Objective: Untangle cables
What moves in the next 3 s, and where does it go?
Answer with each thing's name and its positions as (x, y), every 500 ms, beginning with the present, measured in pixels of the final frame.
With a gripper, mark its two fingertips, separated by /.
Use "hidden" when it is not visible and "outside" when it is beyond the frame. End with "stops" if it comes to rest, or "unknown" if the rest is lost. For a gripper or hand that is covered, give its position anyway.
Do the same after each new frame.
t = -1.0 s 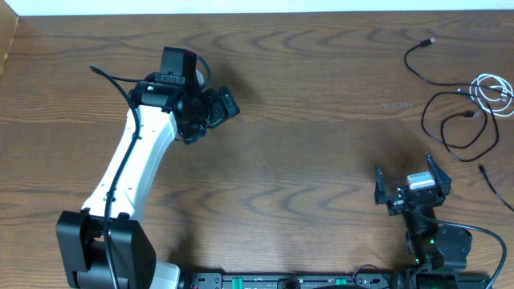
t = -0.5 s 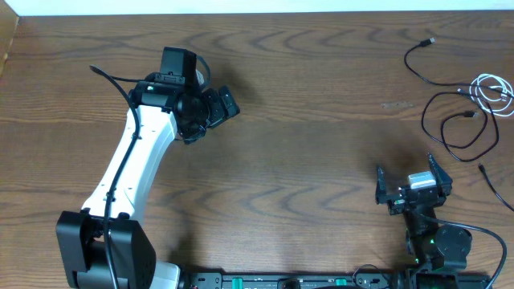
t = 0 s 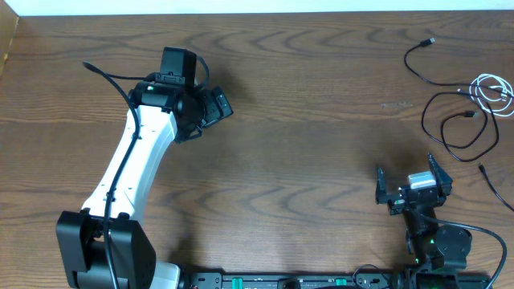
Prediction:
robot's left gripper: (193, 127)/(227, 109) (159, 90)/(203, 81) (156, 93)/(206, 106) (146, 143)/(194, 151) (157, 158)/(200, 165) stops

